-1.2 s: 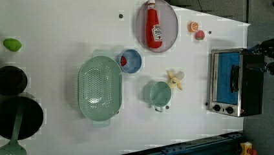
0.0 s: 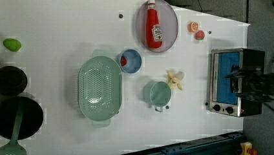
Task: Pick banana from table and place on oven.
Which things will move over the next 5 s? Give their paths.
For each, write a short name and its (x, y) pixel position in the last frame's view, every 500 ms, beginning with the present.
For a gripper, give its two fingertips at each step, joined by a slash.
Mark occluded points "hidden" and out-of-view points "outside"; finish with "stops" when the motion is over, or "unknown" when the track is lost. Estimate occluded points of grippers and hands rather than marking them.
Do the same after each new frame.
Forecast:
peeled toy banana: (175, 80) (175, 80) (175, 80) (175, 80) (176, 79) (177, 80) (200, 83) (258, 70) (269, 74) (268, 82) (266, 87)
black robot gripper: (225, 77)/(236, 95) (195, 75)/(206, 90) (182, 78)/(193, 91) (172, 82)/(182, 94) (173, 80)/(178, 88) (172, 83)/(176, 87) (193, 86)/(197, 90) outside outside outside (270, 86)/(272, 92)

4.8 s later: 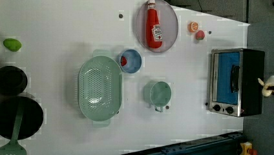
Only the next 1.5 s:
peeled toy banana: (268, 86) (263, 87) (258, 88) (253, 89)

